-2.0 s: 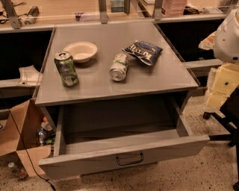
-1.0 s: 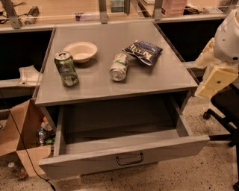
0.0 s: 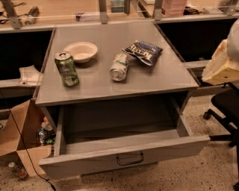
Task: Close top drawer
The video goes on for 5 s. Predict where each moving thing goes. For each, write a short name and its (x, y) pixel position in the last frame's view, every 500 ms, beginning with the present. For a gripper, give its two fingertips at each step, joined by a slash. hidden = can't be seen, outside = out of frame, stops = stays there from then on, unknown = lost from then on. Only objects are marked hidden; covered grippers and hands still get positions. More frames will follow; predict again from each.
robot gripper with yellow fingers: (202, 76)/(203, 79) (207, 98)/(208, 102) (206, 109)/(207, 112) (197, 116)/(198, 119) (180, 125)/(181, 129) (182, 136)/(182, 140) (183, 147)/(184, 150) (177, 156)/(178, 160) (171, 164)/(171, 167) (167, 163)/(167, 167) (162, 162)/(162, 166)

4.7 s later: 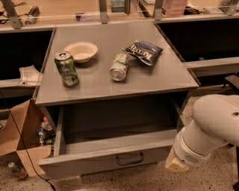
gray drawer with black handle: (122, 134) (122, 134) (122, 134) (122, 134) (122, 134) (120, 126) (119, 123) stops
robot gripper with yellow fingers: (166, 163)/(166, 167) (160, 162)/(161, 165) (159, 160)/(159, 165) (159, 158)/(158, 167) (162, 150)/(160, 181) (165, 140)/(161, 187) (164, 144)/(160, 183) (161, 153)/(159, 173) (158, 160)/(158, 164) (155, 153)/(155, 156) (153, 147)/(153, 150)

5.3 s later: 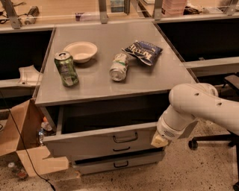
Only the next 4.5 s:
gray drawer with black handle: (119, 123) (119, 123) (119, 123) (118, 119) (117, 116) stops
robot gripper with yellow fingers: (152, 141)/(152, 144) (151, 140)/(151, 143) (151, 140)/(151, 143) (154, 128)/(151, 154) (156, 120)/(151, 161) (155, 127)/(151, 156) (151, 140)/(151, 144) (150, 131)/(150, 134) (147, 126)/(147, 129) (147, 126)/(147, 129)

